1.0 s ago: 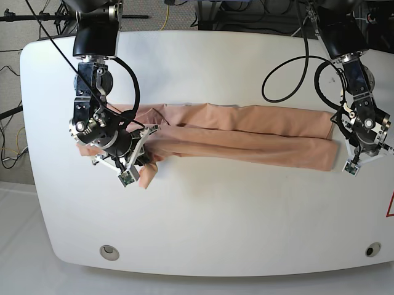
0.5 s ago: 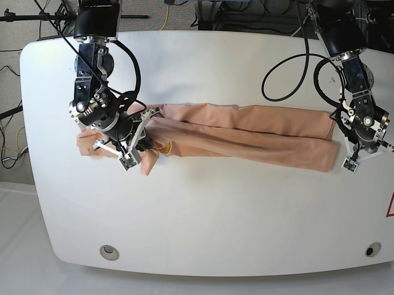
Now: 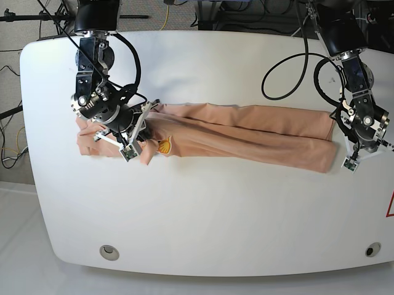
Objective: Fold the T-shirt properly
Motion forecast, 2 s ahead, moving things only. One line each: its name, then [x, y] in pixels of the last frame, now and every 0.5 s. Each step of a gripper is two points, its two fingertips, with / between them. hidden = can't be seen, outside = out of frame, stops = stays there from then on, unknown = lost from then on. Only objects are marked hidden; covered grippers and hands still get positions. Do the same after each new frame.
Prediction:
peach T-shirt: [206, 134] [205, 134] [199, 133] stops
robot's right gripper: [149, 137]/[146, 138] [147, 130]/[145, 130] [141, 133]/[129, 137] [137, 135]/[118, 140] [136, 149]/[116, 155]

